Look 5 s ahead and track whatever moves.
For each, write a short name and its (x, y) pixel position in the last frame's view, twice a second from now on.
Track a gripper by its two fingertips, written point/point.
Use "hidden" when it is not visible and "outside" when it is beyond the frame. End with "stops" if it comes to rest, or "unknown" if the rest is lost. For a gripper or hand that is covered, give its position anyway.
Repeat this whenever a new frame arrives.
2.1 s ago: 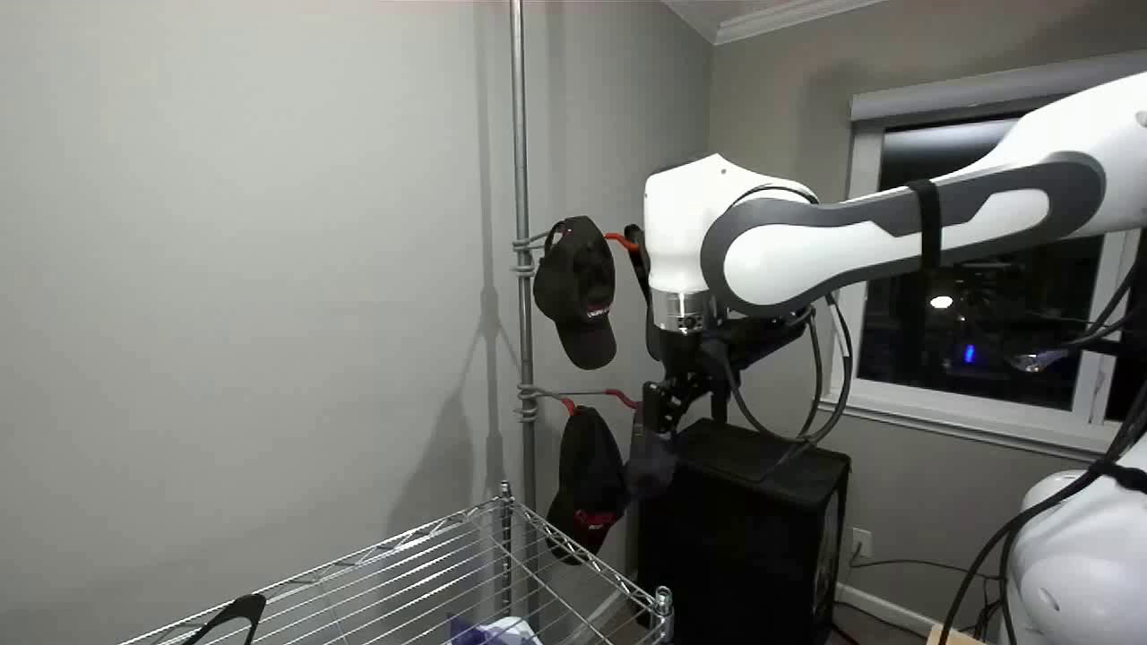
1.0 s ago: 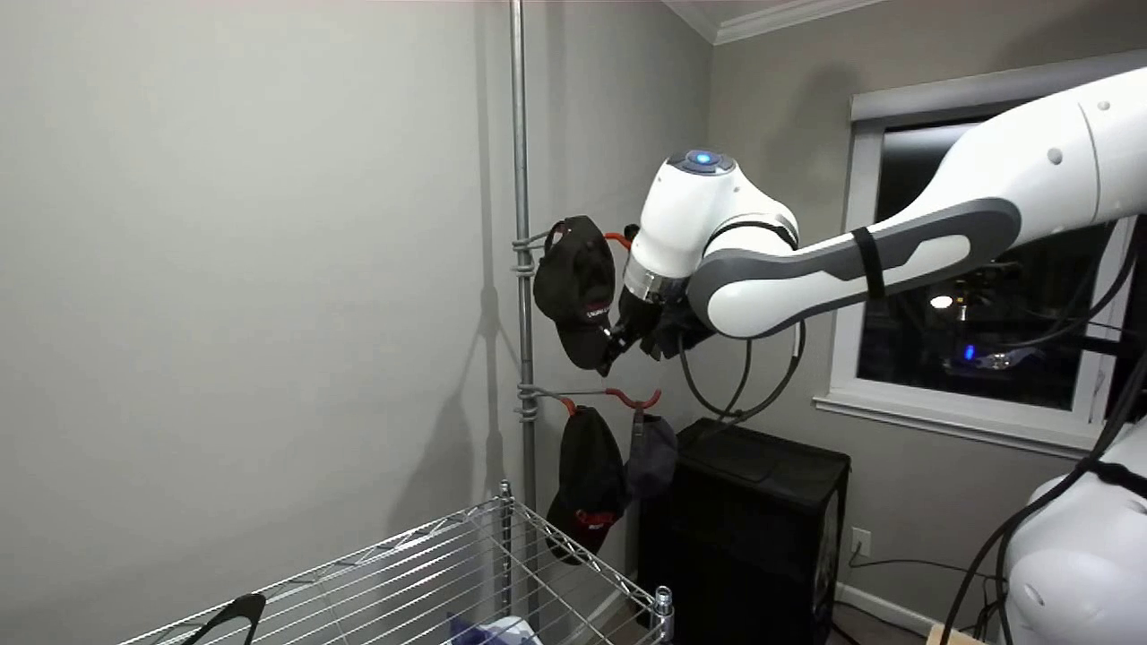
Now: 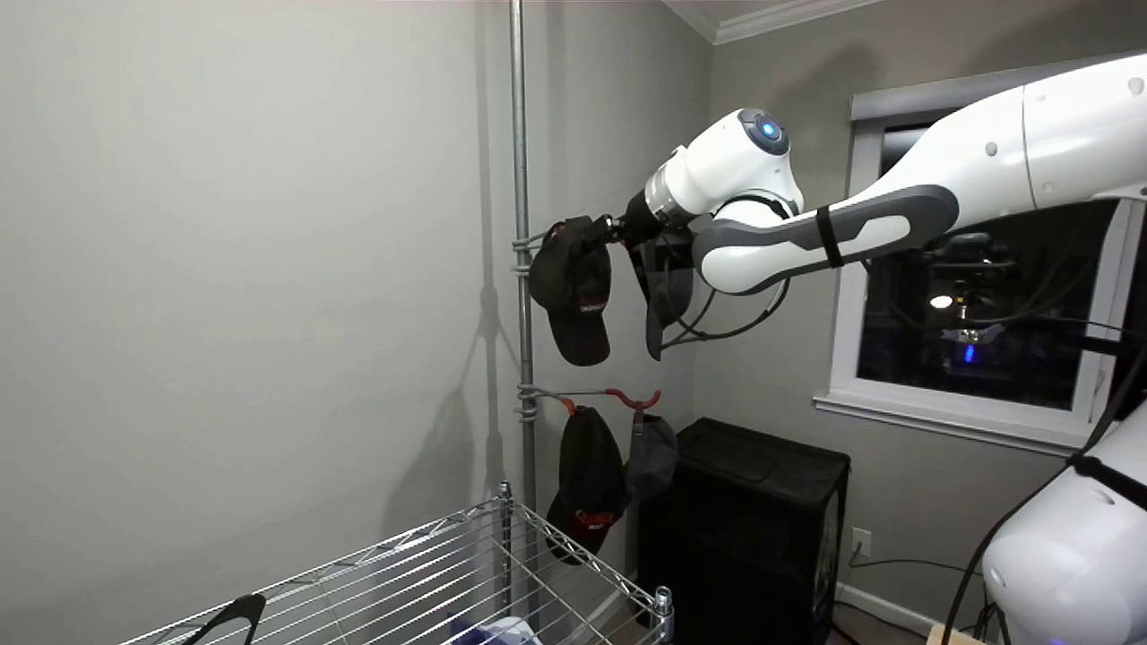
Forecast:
black cap with small white lettering: (572, 288) (566, 288) (561, 280) (565, 262) (569, 244) (556, 281) (523, 379) (501, 457) (491, 512) (481, 566) (479, 577)
gripper: (625, 246)/(586, 248) (602, 254)/(571, 254) (582, 250)/(570, 250) (578, 241)/(576, 241) (597, 190)/(596, 190) (572, 210)/(571, 210) (533, 296)/(532, 297) (507, 418)/(505, 419) (495, 452)/(493, 454) (505, 441)/(483, 454) (511, 395)/(469, 422)

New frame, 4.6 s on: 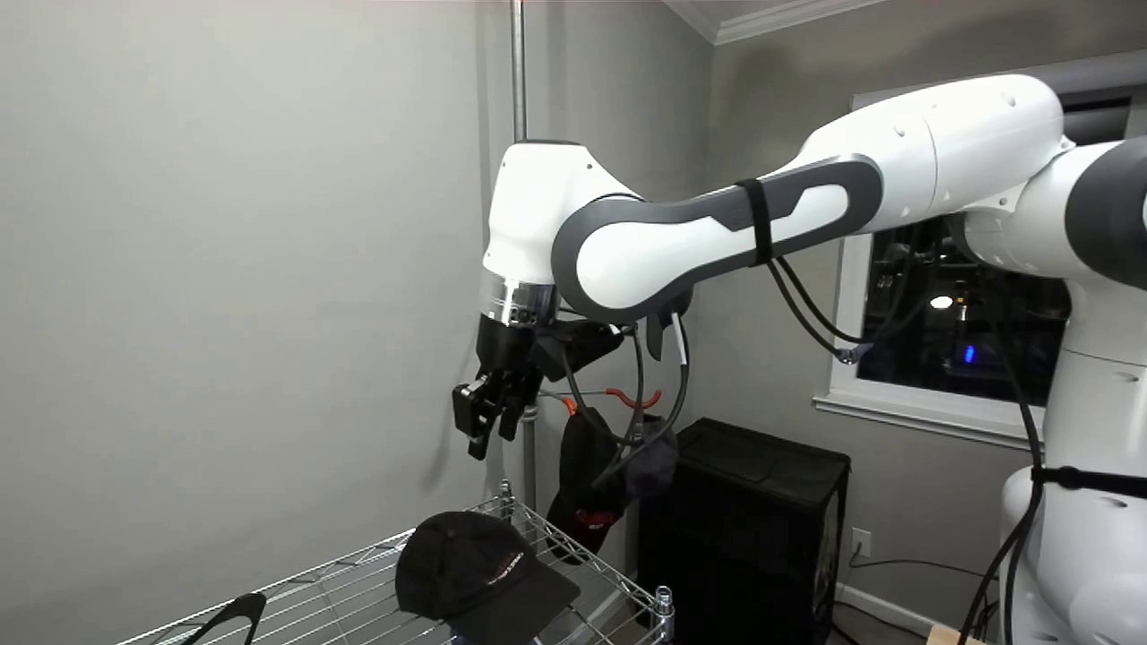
gripper: (506, 437)/(480, 453) (511, 376)/(468, 405) (578, 312)/(537, 333) (671, 316)/(632, 334) (739, 308)/(698, 317) (710, 278)/(671, 281) (682, 254)/(645, 257) (681, 241)/(645, 246) (691, 244)/(655, 250) (693, 250)/(659, 255) (675, 250)/(658, 253)

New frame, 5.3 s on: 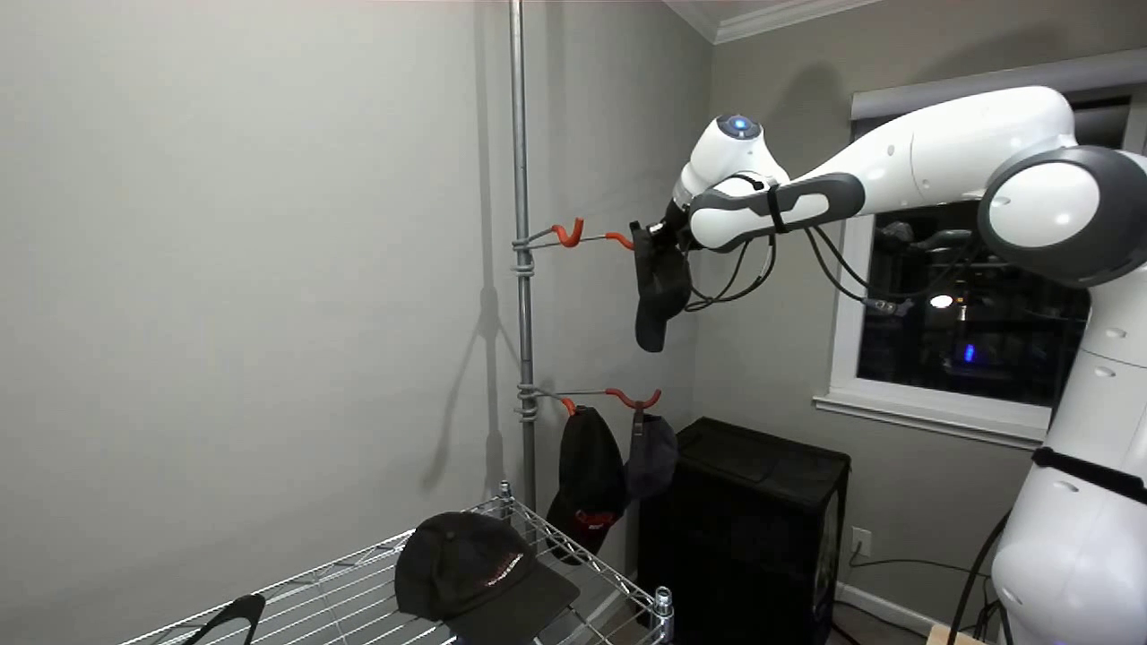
dark gray cap: (661, 281) (670, 267) (676, 239) (637, 224) (600, 219) (595, 218) (574, 283) (576, 364) (579, 420) (564, 459) (544, 494)
gripper: (665, 250)/(660, 251) (665, 243)/(664, 243) (692, 189)/(691, 189) (647, 178)/(647, 178) (602, 169)/(601, 169) (600, 160)/(599, 160) (572, 215)/(571, 215) (569, 304)/(569, 305) (571, 349)/(570, 350) (550, 384)/(549, 385) (518, 428)/(518, 429)

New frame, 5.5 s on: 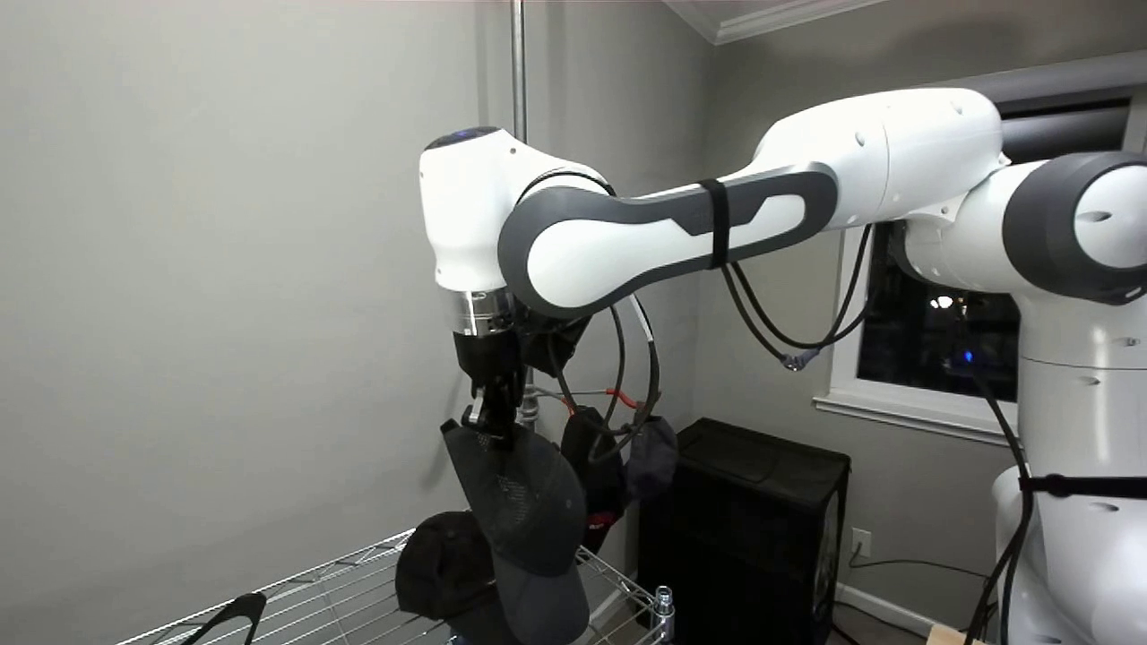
dark gray cap: (525, 527) (525, 539) (525, 541) (522, 560) stops
gripper: (507, 443)/(507, 444) (495, 458)/(495, 459) (493, 453)/(491, 457) (501, 431)/(482, 457) (503, 368)/(466, 403) (510, 336)/(470, 363) (583, 329)/(542, 352) (646, 360)/(607, 380) (640, 379)/(603, 395) (643, 417)/(608, 431) (629, 443)/(594, 454)

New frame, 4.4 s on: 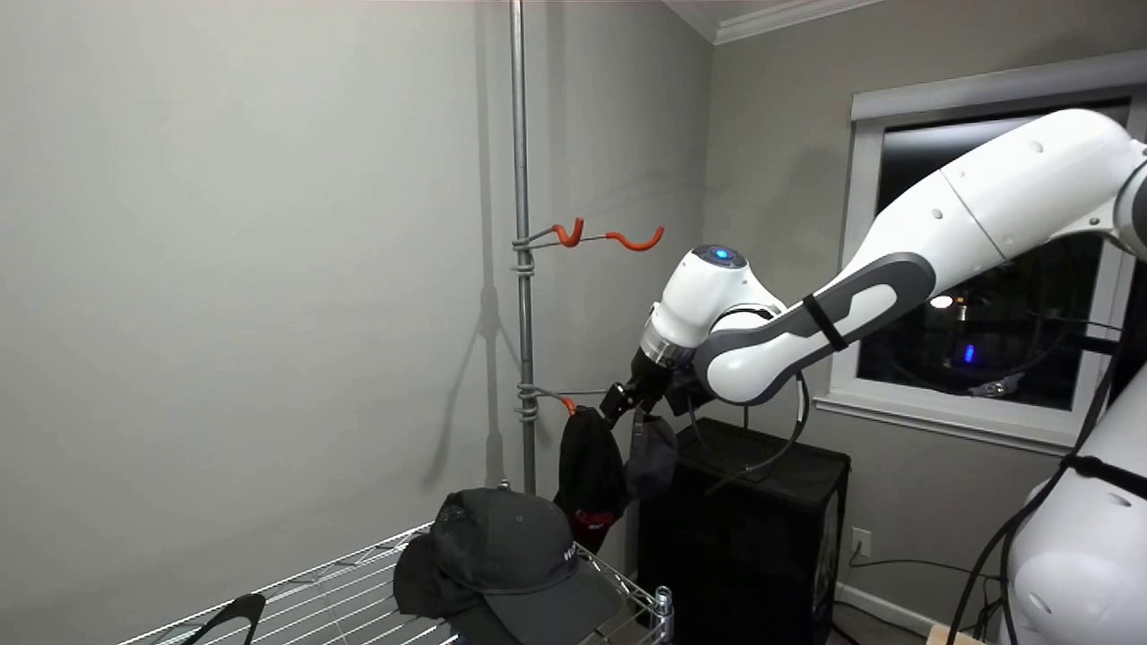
black cap with large red lettering: (588, 486) (588, 486) (588, 486) (588, 486) (588, 486) (582, 465) (576, 445) (570, 425) (575, 407) (580, 389) (548, 433)
gripper: (644, 410)/(609, 425) (632, 439)/(596, 451) (624, 449)/(589, 460) (616, 449)/(586, 457) (602, 456)/(588, 460) (593, 453)/(592, 453) (591, 415)/(590, 415) (588, 377)/(587, 377) (600, 319)/(599, 319) (593, 326)/(593, 326) (559, 363)/(558, 364)

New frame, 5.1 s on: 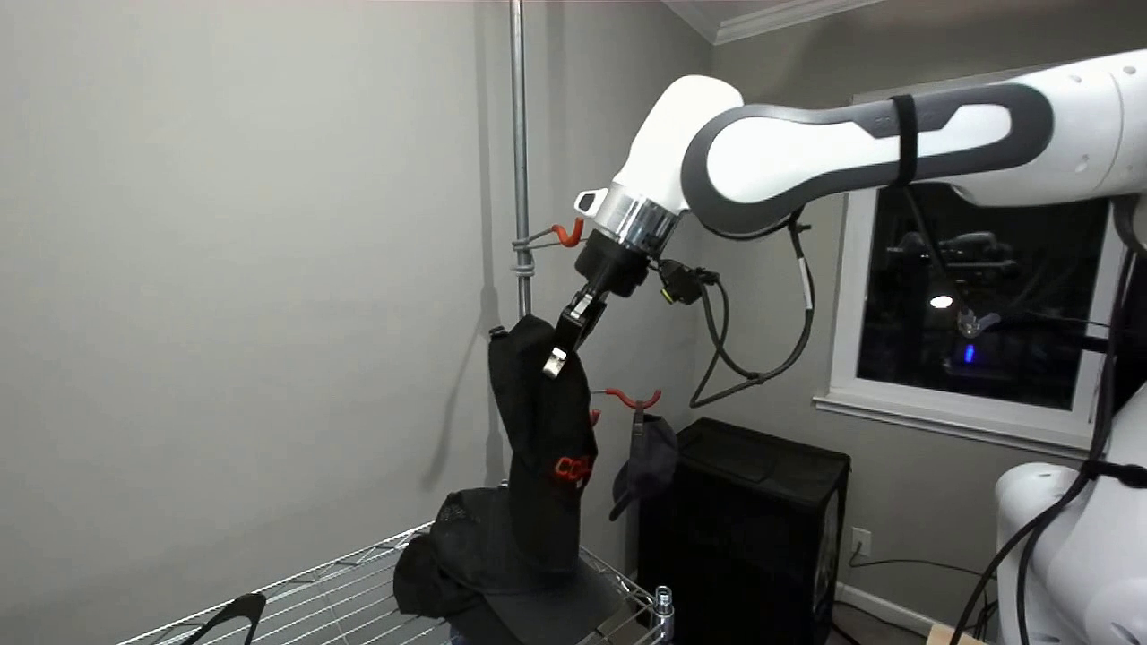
black cap with large red lettering: (543, 441) (523, 494) (519, 536) (525, 563) stops
gripper: (552, 375)/(551, 375) (516, 427)/(515, 428) (500, 429)/(496, 437) (501, 396)/(487, 421) (529, 361)/(499, 390) (616, 338)/(583, 358) (688, 357)/(654, 373) (733, 373)/(696, 382) (739, 423)/(703, 432) (727, 443)/(694, 455) (719, 431)/(688, 444)

